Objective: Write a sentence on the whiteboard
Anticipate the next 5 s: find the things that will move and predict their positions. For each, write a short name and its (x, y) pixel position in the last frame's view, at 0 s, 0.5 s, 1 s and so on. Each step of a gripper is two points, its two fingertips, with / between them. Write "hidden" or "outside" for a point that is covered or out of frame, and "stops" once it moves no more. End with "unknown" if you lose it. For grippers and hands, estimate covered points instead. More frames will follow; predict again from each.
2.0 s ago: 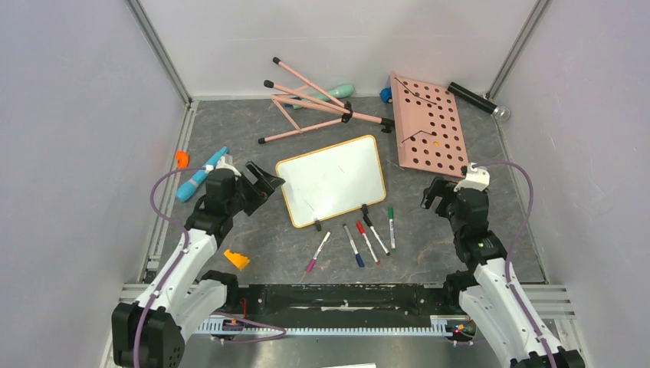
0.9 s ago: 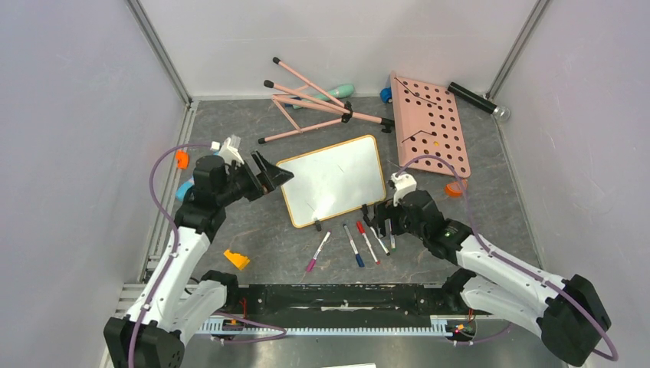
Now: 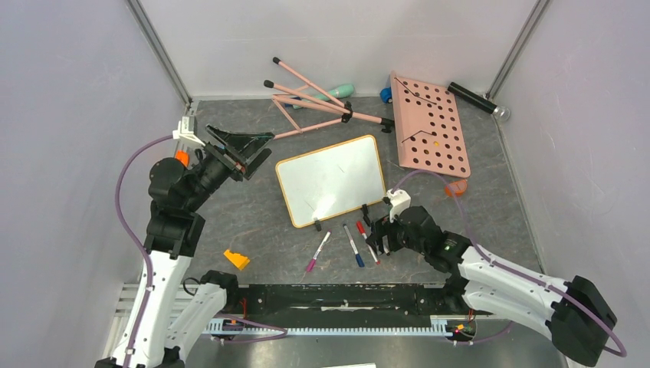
magenta marker with white barrel: (319, 251) (319, 251) (319, 251) (319, 251) (319, 251) hidden (345, 245) (347, 248) hidden hidden hidden
magenta marker cap: (311, 265) (311, 265) (311, 265) (311, 265) (311, 265) hidden (335, 257) (338, 260) hidden hidden hidden
robot's left gripper: (270, 149)/(272, 134) (260, 147)/(264, 138) (294, 200)/(309, 190) (300, 226)/(324, 230) (303, 251)/(320, 259) (314, 263)/(314, 263) (333, 261)/(333, 261) (338, 264)/(338, 264) (340, 263)/(340, 263) (346, 263)/(346, 263) (347, 261)/(348, 265)
robot's right gripper: (367, 240)/(387, 229) (373, 248)/(387, 240) (378, 245)/(390, 237) (382, 237)/(396, 230) (379, 234)/(393, 227) (379, 233)/(392, 226) (357, 239)/(376, 221) (348, 247)/(361, 229) (352, 248)/(360, 232) (351, 252)/(355, 243) (353, 252)/(353, 250)

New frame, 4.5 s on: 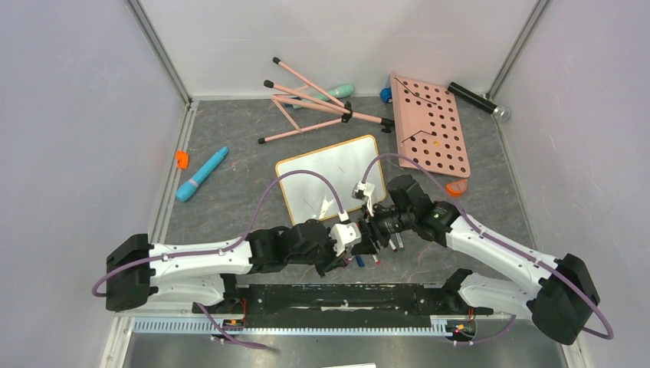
magenta marker with white barrel: hidden hidden hidden (356, 219) (354, 225) (359, 223) (359, 232) (360, 236) (362, 233) (373, 216) (387, 200)
robot's left gripper: (346, 263)/(346, 263) (346, 259)/(349, 265) (334, 234)/(346, 255) (332, 220)/(346, 243) (341, 223)/(346, 234) (344, 231)/(345, 233) (349, 242)/(349, 244) (348, 241)/(348, 243) (346, 238)/(347, 240) (308, 215)/(310, 216) (261, 210)/(263, 209)
robot's right gripper: (351, 252)/(355, 244) (353, 251)/(353, 250) (361, 218)/(361, 217) (354, 215)/(354, 214) (353, 221)/(353, 220) (353, 235)/(357, 221) (358, 237)/(360, 226) (359, 239)/(361, 231) (360, 236)/(360, 235) (374, 221)/(375, 220) (386, 196)/(387, 195)

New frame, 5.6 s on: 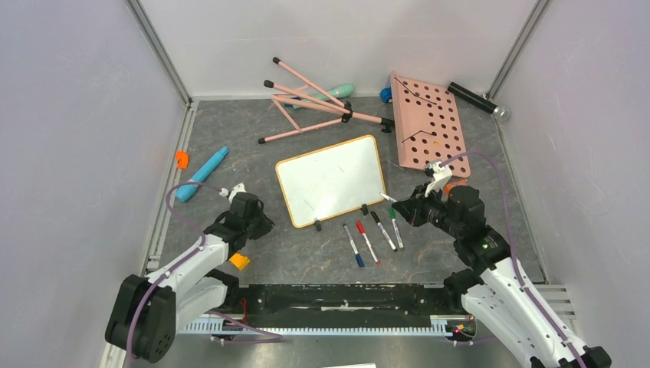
magenta marker with white barrel: (399, 202) (399, 201) (399, 199) (399, 197) (399, 194) (402, 191) (402, 188) (399, 184) (395, 180) (392, 178) (390, 177)
robot's left gripper: (269, 225)/(271, 224) (262, 226)/(280, 216) (253, 216)/(275, 204) (261, 202)/(283, 193) (287, 176)/(306, 172) (287, 167)/(304, 166) (282, 169)/(297, 168) (272, 168)/(288, 170) (264, 171)/(281, 169) (289, 173)/(292, 173) (297, 174)/(298, 174)
robot's right gripper: (394, 203)/(395, 202) (396, 206)/(397, 205) (396, 202)/(397, 202) (394, 197)/(396, 197) (394, 194)/(396, 193) (398, 189)/(400, 188) (400, 187)/(402, 186) (396, 183)/(398, 182) (393, 179)/(395, 178) stops

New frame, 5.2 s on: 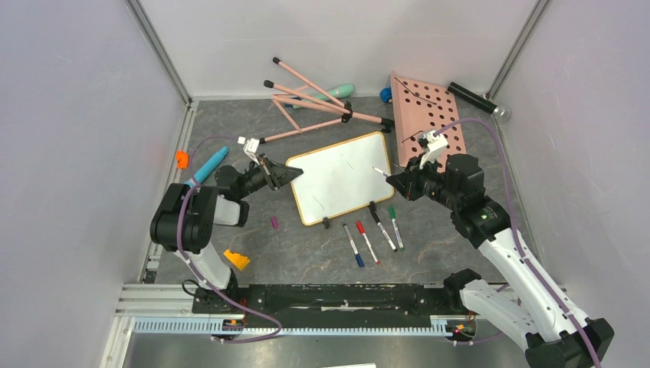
robot's left gripper: (302, 170)/(303, 171) (310, 172)/(311, 174) (305, 169)/(307, 172) (300, 162)/(303, 167) (298, 177)/(302, 183) (299, 172)/(303, 179) (309, 178)/(311, 187) (315, 185)/(315, 185) (306, 180)/(306, 180) (307, 180)/(307, 180) (306, 183)/(307, 187)

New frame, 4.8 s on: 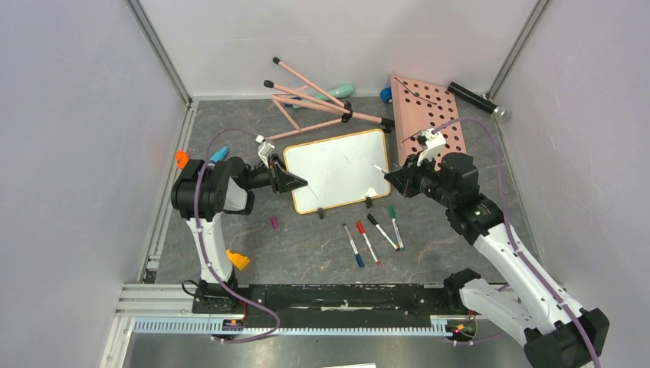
magenta marker with white barrel: (390, 175) (384, 174) (377, 171) (368, 174) (354, 171) (338, 167) (321, 163) (313, 162) stops
robot's right gripper: (387, 174)/(389, 174) (383, 172)/(384, 172) (375, 170)/(377, 169) (367, 173)/(368, 173) (352, 174)/(354, 173) (320, 164)/(321, 163) (310, 158)/(312, 157) (306, 158)/(307, 157) stops

